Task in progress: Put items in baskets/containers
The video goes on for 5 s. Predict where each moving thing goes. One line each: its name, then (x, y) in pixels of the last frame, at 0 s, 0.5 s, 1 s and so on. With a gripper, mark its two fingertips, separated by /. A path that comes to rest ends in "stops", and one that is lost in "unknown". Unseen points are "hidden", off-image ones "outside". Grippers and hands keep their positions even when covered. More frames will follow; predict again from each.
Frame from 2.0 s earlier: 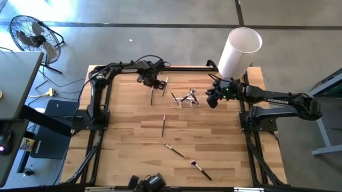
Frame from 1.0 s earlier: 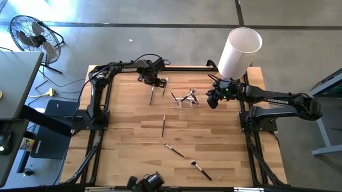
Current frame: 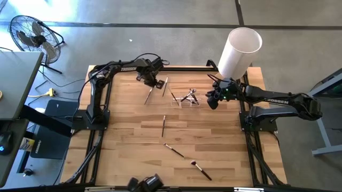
thin dark makeup brush: (149, 95) (151, 100) (169, 88) (174, 91) (178, 94) (178, 98) stops
robot's left gripper: (153, 89)/(153, 89) (155, 86)/(155, 86) (170, 77)/(170, 77) (180, 81)/(180, 81) (181, 87)/(181, 88) (179, 83)/(181, 87) (165, 58)/(170, 61) (166, 68)/(170, 69) (166, 78)/(170, 78) (163, 83)/(165, 83) (159, 84)/(160, 84)
robot's right gripper: (205, 95)/(207, 93) (204, 98)/(206, 96) (208, 103)/(209, 101) (211, 105)/(212, 103) (211, 103)/(212, 101) (211, 103)/(212, 101) (212, 101)/(213, 99) (213, 97)/(214, 95) (213, 96)/(215, 94) (213, 96)/(214, 95) (213, 98)/(214, 97)

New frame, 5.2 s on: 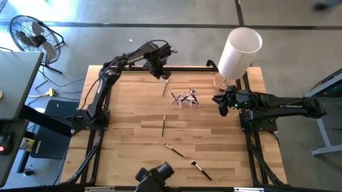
thin silver-tipped makeup brush: (165, 87) (166, 87) (166, 87) (166, 87) (166, 87) (166, 87) (164, 91) (154, 106) (147, 123) (147, 132) (146, 135)
robot's left gripper: (159, 79)/(159, 79) (157, 86)/(157, 86) (158, 91)/(158, 91) (157, 95)/(160, 99) (159, 97)/(162, 101) (161, 93)/(165, 97) (158, 95)/(159, 95) (149, 106)/(149, 106) (139, 134)/(139, 134) (139, 141)/(140, 142) (142, 123)/(145, 126)

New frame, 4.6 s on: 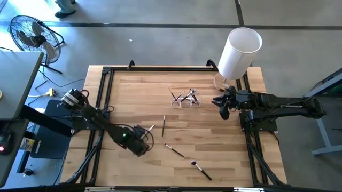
thin silver-tipped makeup brush: (146, 133) (145, 136) (145, 136) (144, 135) (146, 131) (157, 121) (173, 107) (188, 93) (189, 93) (187, 96) (186, 98)
robot's left gripper: (138, 141)/(140, 142) (144, 120)/(148, 123) (154, 121)/(157, 124) (152, 124)/(155, 126) (154, 123)/(154, 123) (167, 103)/(167, 103) (185, 71)/(185, 71) (196, 81)/(196, 81) (194, 84)/(194, 86) (195, 79)/(196, 82) (175, 101)/(175, 101)

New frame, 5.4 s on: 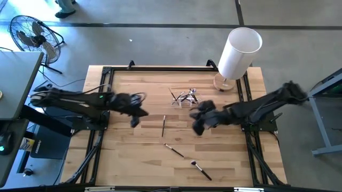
large fluffy makeup brush: (201, 171) (201, 171) (201, 171) (202, 171) (202, 145) (202, 114) (200, 91) (197, 94) (196, 95) stops
robot's left gripper: (149, 114)/(149, 114) (139, 120)/(139, 120) (139, 122)/(139, 122) (139, 122)/(139, 122) (140, 120)/(140, 120) (143, 106)/(143, 106) (148, 97)/(148, 98) (153, 96)/(157, 101) (155, 93)/(159, 97) (155, 97)/(159, 101) (162, 108)/(167, 110)
robot's right gripper: (191, 115)/(191, 115) (193, 148)/(193, 148) (192, 164)/(195, 160) (194, 165)/(197, 162) (195, 149)/(195, 149) (202, 106)/(202, 106) (202, 83)/(202, 83) (198, 87)/(198, 87) (198, 87)/(199, 86) (199, 90)/(201, 86) (209, 93)/(211, 90)

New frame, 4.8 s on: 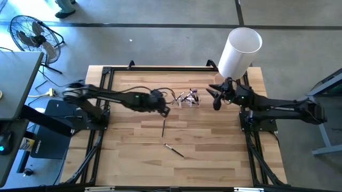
slim black makeup brush: (164, 126) (164, 126) (164, 126) (164, 126) (164, 127) (165, 132) hidden (193, 91) (178, 92) (174, 95) (175, 98)
robot's left gripper: (160, 102)/(165, 105) (164, 114)/(169, 116) (163, 113)/(168, 114) (165, 113)/(166, 113) (166, 116)/(166, 116) (170, 118)/(170, 118) (195, 104)/(195, 104) (197, 84)/(197, 84) (181, 83)/(181, 83) (177, 85)/(177, 85) (184, 85)/(185, 89)
robot's right gripper: (206, 89)/(208, 86) (210, 95)/(211, 93) (210, 97)/(211, 94) (210, 97)/(211, 94) (209, 100)/(210, 98) (210, 104)/(210, 101) (210, 106)/(210, 103) (210, 101)/(211, 99) (211, 94)/(212, 92) (211, 93)/(213, 91) (210, 96)/(211, 94)

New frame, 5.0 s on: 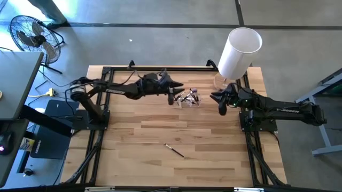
robot's left gripper: (184, 85)/(185, 89) (179, 100)/(181, 101) (178, 125)/(178, 125) (180, 137)/(180, 137) (183, 134)/(183, 134) (176, 138)/(176, 138) (169, 141)/(169, 141) (166, 144)/(166, 144) (164, 145)/(166, 144) (169, 140)/(171, 139) (170, 139)/(172, 138)
robot's right gripper: (210, 96)/(211, 94) (209, 103)/(210, 100) (212, 106)/(212, 104) (210, 111)/(210, 111) (218, 107)/(218, 107) (216, 109)/(216, 109) (215, 105)/(215, 105) stops

